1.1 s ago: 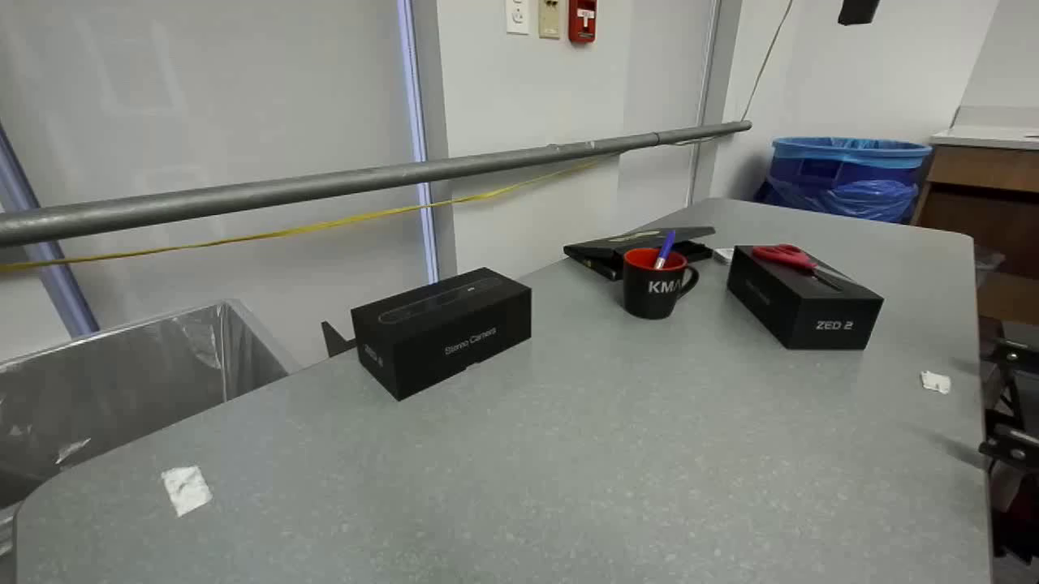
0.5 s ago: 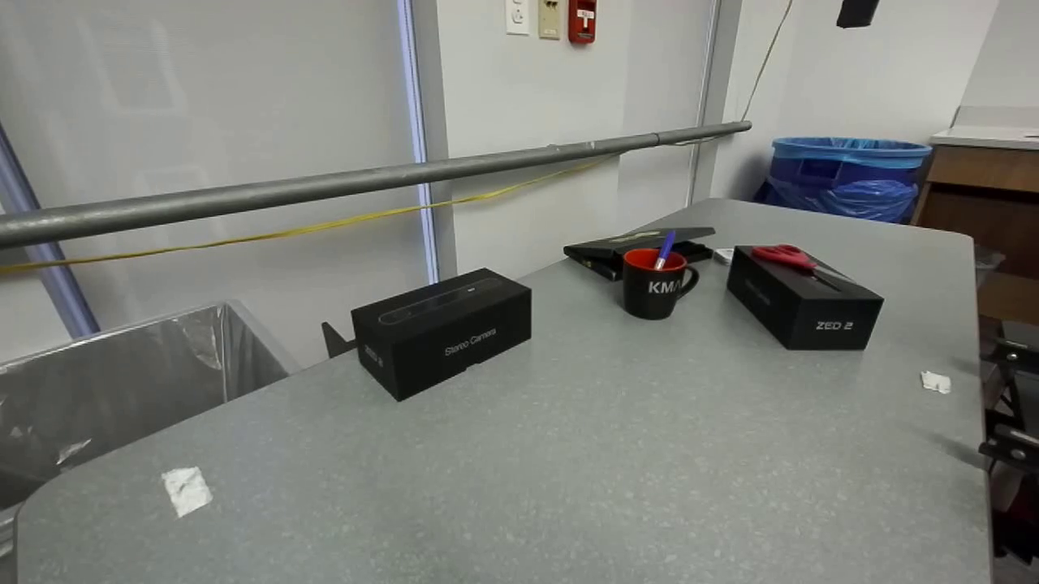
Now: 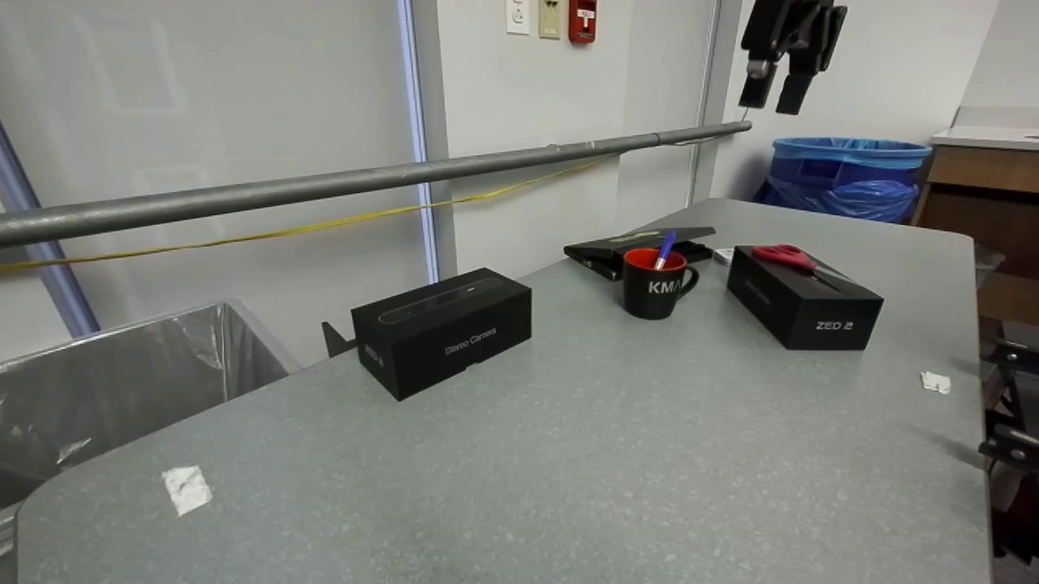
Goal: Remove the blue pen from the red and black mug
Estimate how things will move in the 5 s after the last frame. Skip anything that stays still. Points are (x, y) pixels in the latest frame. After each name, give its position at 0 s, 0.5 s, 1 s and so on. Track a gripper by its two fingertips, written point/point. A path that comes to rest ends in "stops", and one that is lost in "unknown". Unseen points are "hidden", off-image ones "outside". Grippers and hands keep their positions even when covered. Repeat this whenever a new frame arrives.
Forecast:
gripper: (786, 110)/(752, 105) (776, 134)/(741, 131) (750, 152)/(711, 151) (723, 186)/(683, 189) (717, 193)/(677, 196) (718, 213)/(679, 217) (712, 230)/(675, 235) (695, 231)/(658, 235) (680, 235)/(654, 239) (669, 234)/(663, 234) (664, 225)/(659, 225)

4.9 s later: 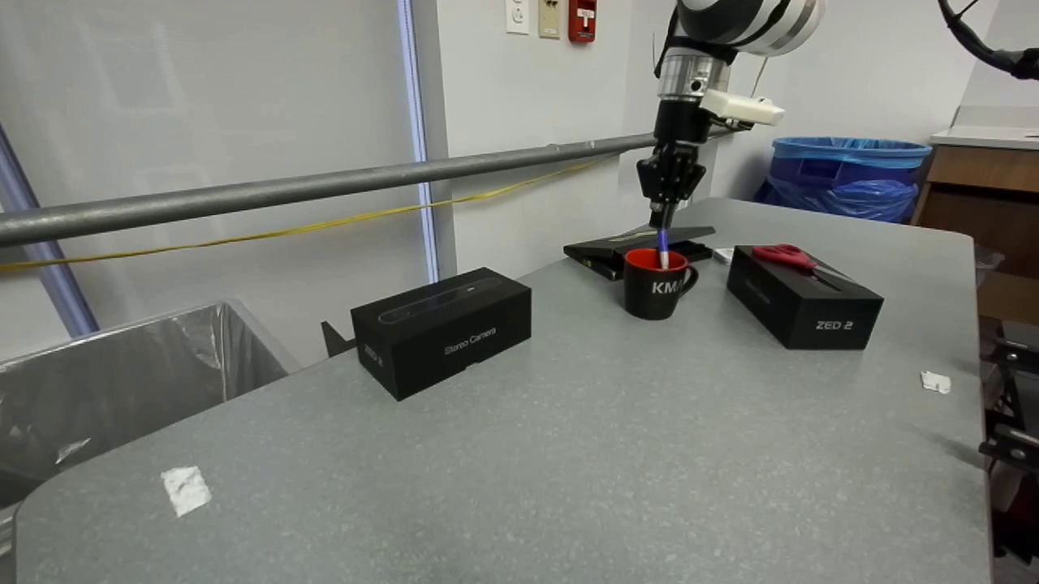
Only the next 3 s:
blue-capped marker pen: (664, 264) (692, 220) (744, 193) (742, 273) (731, 331) (706, 364) (709, 373)
gripper: (663, 227)/(658, 227) (699, 176)/(695, 176) (749, 143)/(747, 142) (733, 251)/(732, 254) (690, 292)/(689, 296) (675, 292)/(669, 309) (675, 281)/(665, 311)

